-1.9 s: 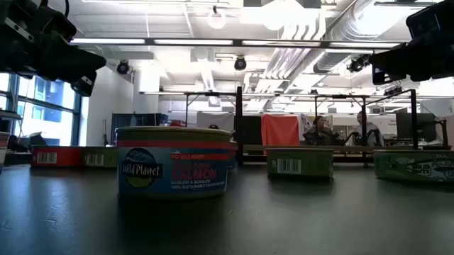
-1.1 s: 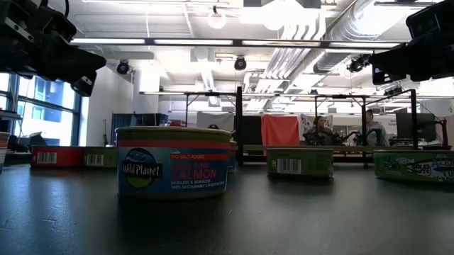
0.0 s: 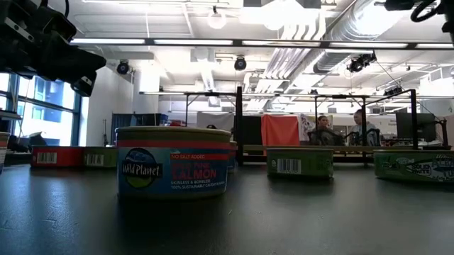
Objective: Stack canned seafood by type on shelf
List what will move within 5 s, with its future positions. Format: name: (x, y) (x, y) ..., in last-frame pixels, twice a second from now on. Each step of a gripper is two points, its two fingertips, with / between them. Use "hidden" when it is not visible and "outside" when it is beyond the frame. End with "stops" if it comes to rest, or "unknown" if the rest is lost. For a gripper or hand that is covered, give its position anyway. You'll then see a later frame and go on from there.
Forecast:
right gripper: outside outside (309, 26)/(311, 30) (281, 69)/(284, 72) (293, 67)/(296, 70) (301, 56)/(304, 60) (305, 69)/(309, 74) (307, 82)/(312, 87) (318, 108)/(322, 112) (309, 135)/(318, 140) (306, 139)/(324, 148)

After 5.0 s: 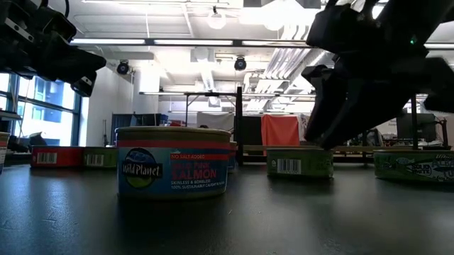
green tuna can with barcode: (300, 162) (287, 162) (284, 152) (283, 113) (270, 137) (266, 138) (263, 140) (263, 140) (263, 140) hidden hidden
blue and pink salmon can: (211, 157) (211, 157) (211, 157) (211, 157) (211, 157) (211, 157) (211, 157) (211, 157) (211, 157) (221, 156) (267, 135)
right gripper: (306, 139)/(324, 148) (292, 149)/(298, 158) (284, 140)/(288, 144) (278, 103)/(281, 108) (265, 130)/(269, 131) (269, 113)/(272, 115) (272, 96)/(275, 99) (275, 35)/(278, 40) (213, 132)/(227, 144) (223, 142)/(230, 148) (274, 115)/(278, 120)

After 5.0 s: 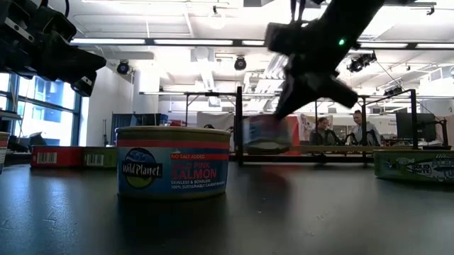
blue and pink salmon can: (267, 135) (311, 157) (311, 157) (303, 156) (296, 156) (295, 156) (293, 156) (276, 157) (243, 157) (223, 157) (219, 157)
green solid white albacore can: (419, 166) (419, 166) (419, 166) (425, 166) (431, 166) stops
left gripper: (106, 62)/(104, 60) (106, 62)/(104, 60) (106, 62)/(104, 60) (106, 62)/(104, 60) (106, 62)/(104, 60) (108, 59)/(107, 56) (110, 55)/(109, 52) (116, 57)/(115, 54) (134, 85)/(132, 82) (163, 116)/(163, 114) (169, 140)/(191, 132)
right gripper: (274, 115)/(278, 120) (301, 82)/(304, 85) (297, 133)/(303, 144) (296, 127)/(300, 134) (295, 120)/(298, 124) (305, 134)/(308, 137) (315, 147)/(318, 150) (299, 156)/(305, 162) (266, 150)/(271, 157) (241, 145)/(245, 152) (235, 145)/(238, 149)

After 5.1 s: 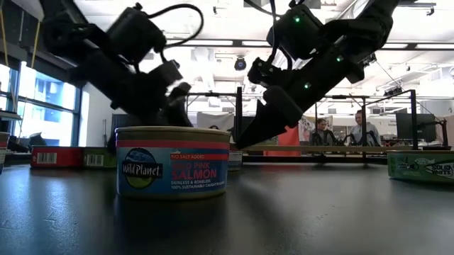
blue and pink salmon can: (219, 157) (225, 154) (233, 147) (235, 144) (238, 142) (260, 140) (288, 137) (315, 135) (321, 136) (311, 137) (306, 137)
left gripper: (169, 144)/(196, 135) (199, 146)/(215, 137) (227, 131)/(231, 127) (234, 125)/(236, 122) (238, 118)/(240, 115) (229, 115)/(231, 112) (217, 114)/(219, 111) (205, 114)/(207, 110) (203, 114)/(204, 110) (203, 114)/(204, 110) (193, 115)/(195, 112)
right gripper: (235, 145)/(238, 149) (242, 135)/(245, 142) (261, 122)/(268, 146) (248, 120)/(255, 145) (245, 119)/(240, 154) (264, 121)/(259, 152) (289, 125)/(286, 147) (313, 128)/(312, 143) (316, 125)/(318, 131) (305, 127)/(308, 129) (289, 110)/(293, 114)

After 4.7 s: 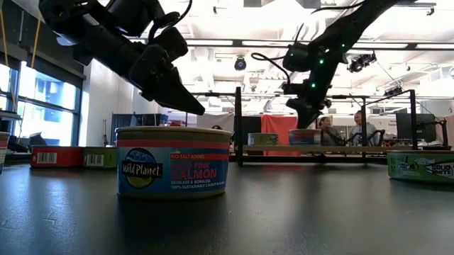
left gripper: (203, 114)/(204, 110) (187, 115)/(188, 112) (170, 117)/(172, 114) (156, 115)/(157, 113) (160, 97)/(162, 92) (216, 60)/(218, 51) (197, 47)/(199, 41) (161, 81)/(163, 78) (124, 116)/(129, 116) (111, 137)/(125, 137) (108, 148)/(127, 146)
right gripper: (298, 129)/(302, 132) (284, 98)/(287, 102) (270, 67)/(273, 72) (260, 49)/(263, 54) (274, 67)/(277, 73) (317, 44)/(320, 48) (345, 71)/(350, 77) (331, 98)/(336, 104) (325, 106)/(330, 112) stops

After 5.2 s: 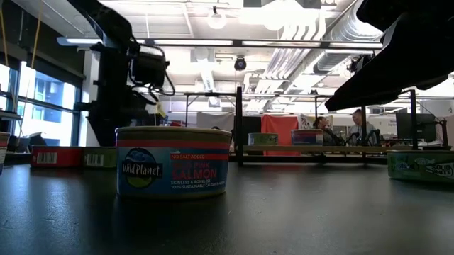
red seafood can: hidden hidden (250, 161) (250, 161) (251, 161) (258, 161) (277, 147) (305, 129) (333, 111) (348, 108) (342, 128)
left gripper: (105, 149)/(124, 147) (172, 150)/(181, 147) (237, 135)/(241, 131) (261, 113)/(264, 110) (254, 145)/(256, 139) (264, 155)/(266, 149) (285, 129)/(282, 125) (279, 120)/(277, 116) (265, 117)/(267, 113) (260, 113)/(264, 109) (269, 109)/(273, 104)
right gripper: (324, 103)/(328, 109) (323, 100)/(327, 107) (321, 97)/(325, 103) (323, 93)/(327, 99) (331, 72)/(335, 79) (318, 72)/(341, 78) (299, 108)/(320, 133) (314, 107)/(328, 136) (338, 94)/(346, 123) (355, 96)/(359, 120) (361, 121)/(366, 132)

